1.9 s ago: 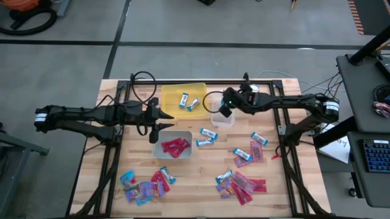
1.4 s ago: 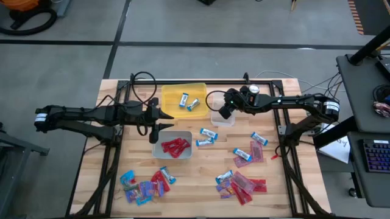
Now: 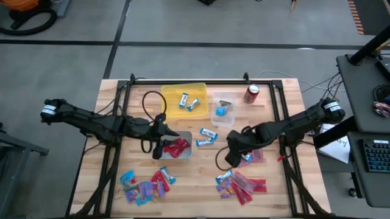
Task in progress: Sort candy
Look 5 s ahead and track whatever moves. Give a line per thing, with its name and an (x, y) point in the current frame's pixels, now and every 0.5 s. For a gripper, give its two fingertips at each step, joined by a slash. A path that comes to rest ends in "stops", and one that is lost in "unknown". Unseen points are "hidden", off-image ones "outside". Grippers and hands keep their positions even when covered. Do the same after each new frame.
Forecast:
blue and white candy bar: (243, 155) (243, 155) hidden hidden (225, 136) (201, 117) (196, 107) (190, 101) (180, 109) stops
robot's left gripper: (179, 136)/(179, 141) (179, 136)/(179, 142) (179, 136)/(179, 142) (179, 136)/(179, 142) (178, 135)/(178, 140) (177, 134)/(177, 140) (169, 134)/(169, 139) (169, 135)/(169, 140) (159, 157)/(160, 162) (138, 184)/(141, 187) (130, 177)/(134, 180)
robot's right gripper: (230, 156)/(234, 152) (242, 157)/(246, 151) (243, 157)/(245, 153) (241, 155)/(242, 155) (226, 139)/(226, 138) (198, 115)/(198, 115) (196, 97)/(196, 96) (192, 99)/(195, 95) (189, 101)/(194, 95) (187, 109)/(190, 102) (187, 112)/(190, 104)

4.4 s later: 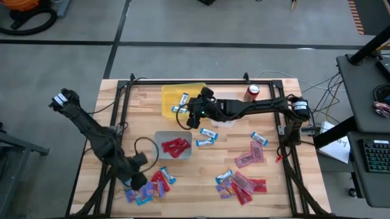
blue and red candy packet: (128, 178) hidden hidden hidden (145, 170) (161, 166) (168, 163) (175, 161) hidden hidden hidden
robot's left gripper: (143, 181)/(145, 184) (130, 178)/(134, 180) (129, 174)/(133, 176) (134, 174)/(134, 174) (148, 171)/(148, 171) (163, 170)/(163, 170) (172, 167)/(172, 167) (178, 163)/(178, 163) (174, 154)/(174, 156) (168, 145)/(167, 148) (168, 144)/(168, 147)
robot's right gripper: (188, 108)/(191, 100) (186, 111)/(189, 104) (187, 112)/(190, 104) (187, 113)/(190, 105) (187, 120)/(189, 112) (181, 155)/(178, 146) (176, 163)/(173, 153) (177, 165)/(175, 161) (178, 157)/(178, 157) (219, 107)/(219, 107) (222, 112)/(222, 112)

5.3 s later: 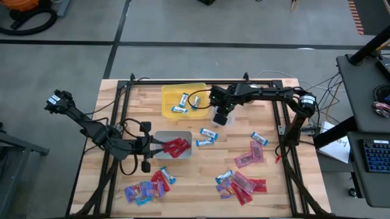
blue and white candy bar: (224, 177) (224, 177) (224, 177) hidden hidden hidden hidden (216, 170) (206, 136) (196, 100) (193, 94)
robot's left gripper: (168, 144)/(168, 147) (168, 144)/(168, 147) (168, 145)/(168, 148) (168, 145)/(168, 148) (168, 145)/(168, 148) (168, 145)/(168, 148) (168, 145)/(168, 148) (168, 145)/(168, 148) (168, 146)/(168, 149) (161, 165)/(161, 167) (147, 185)/(147, 187)
robot's right gripper: (220, 112)/(220, 110) (217, 108)/(218, 105) (213, 141)/(213, 137) (220, 171)/(219, 162) (227, 180)/(227, 172) (228, 177)/(228, 170) (228, 174)/(227, 169) (224, 169)/(224, 169) (213, 136)/(213, 135) (199, 103)/(199, 103) (198, 96)/(198, 96)

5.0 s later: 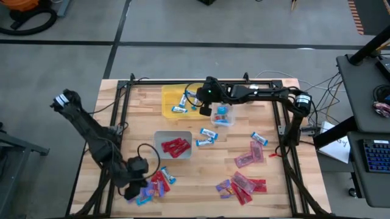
blue and white candy bar: (193, 94) (197, 102) (193, 103) stops
purple candy packet: (132, 193) hidden hidden hidden hidden (144, 170) (149, 161) (158, 146) (168, 130) (171, 132) (182, 122)
robot's left gripper: (147, 185)/(147, 187) (141, 188)/(141, 191) (132, 188)/(135, 195) (129, 183)/(133, 190) (131, 187)/(131, 187) (136, 179)/(136, 179) (153, 148)/(153, 148) (161, 128)/(161, 128) (167, 125)/(167, 126) (171, 128)/(171, 128) (167, 126)/(170, 129)
robot's right gripper: (198, 96)/(198, 96) (197, 98)/(199, 93) (197, 101)/(199, 94) (195, 104)/(197, 98) (195, 104)/(197, 98) (195, 104)/(197, 98) (193, 129)/(193, 124) (177, 134)/(179, 127) (175, 135)/(176, 127) (176, 130)/(176, 130) (182, 121)/(182, 121)

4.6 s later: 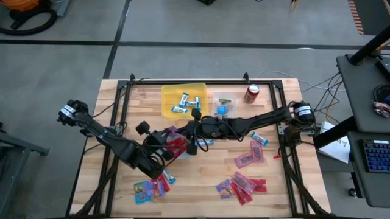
purple candy packet: (171, 133) (185, 120) (199, 122) (200, 124) (200, 124) hidden hidden hidden hidden hidden (222, 109)
robot's left gripper: (170, 128)/(170, 129) (167, 125)/(169, 129) (166, 125)/(169, 129) (163, 133)/(164, 136) (157, 145)/(158, 149) (153, 147)/(154, 150) stops
robot's right gripper: (176, 130)/(176, 130) (186, 116)/(186, 116) (202, 107)/(202, 107) (203, 123)/(203, 122) (203, 128)/(204, 122) (201, 129)/(202, 123) (201, 129)/(201, 123) (201, 129)/(201, 127) (200, 124)/(200, 124) (216, 109)/(216, 109) (220, 107)/(222, 104)

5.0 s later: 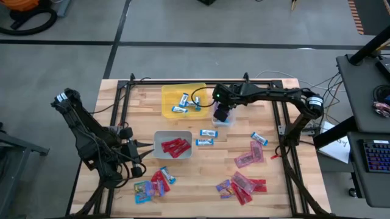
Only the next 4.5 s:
blue and white candy bar: (260, 139) (260, 139) (260, 139) (260, 139) (259, 139) (257, 138) hidden (215, 132) (199, 132) (193, 133)
robot's left gripper: (153, 145)/(154, 149) (155, 148)/(155, 152) (159, 147)/(160, 151) (165, 140)/(166, 143) (172, 148)/(171, 152) (172, 154)/(171, 157) (178, 157)/(177, 161) (184, 144)/(183, 153) (190, 132)/(192, 142) (197, 133)/(198, 141)
robot's right gripper: (220, 107)/(222, 104) (224, 123)/(227, 119) (247, 137)/(250, 133) (256, 141)/(260, 137) (253, 140)/(256, 136) (253, 138)/(253, 137) (243, 135)/(243, 135) (211, 131)/(212, 131) (196, 131)/(196, 131) (191, 132)/(191, 132)

